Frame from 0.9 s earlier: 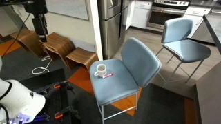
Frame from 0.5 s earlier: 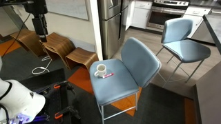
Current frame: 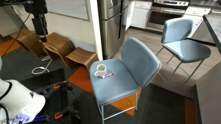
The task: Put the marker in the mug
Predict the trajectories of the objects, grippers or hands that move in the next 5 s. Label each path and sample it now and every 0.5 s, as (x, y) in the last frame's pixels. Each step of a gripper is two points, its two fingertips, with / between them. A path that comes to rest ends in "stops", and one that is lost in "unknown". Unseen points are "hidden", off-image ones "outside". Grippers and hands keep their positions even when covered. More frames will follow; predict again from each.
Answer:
gripper: (46, 41)/(46, 34) (56, 43)/(56, 35) (84, 46)/(80, 39) (99, 50)/(98, 43) (104, 61)/(101, 55) (107, 70)/(104, 63) (111, 74)/(109, 67) (112, 77)/(110, 69) (112, 77)/(109, 70) (111, 77)/(109, 72) (111, 75)/(110, 73)

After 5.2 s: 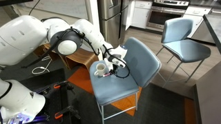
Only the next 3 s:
pink marker: (108, 74) (110, 70) (109, 66) (106, 65) (103, 63) (104, 64) (102, 67)
gripper: (111, 74)/(110, 73) (115, 70)/(114, 68) (113, 63)/(113, 62) (109, 61)/(108, 59) (106, 63)/(106, 61) (107, 64)/(107, 62) (106, 64)/(105, 61)

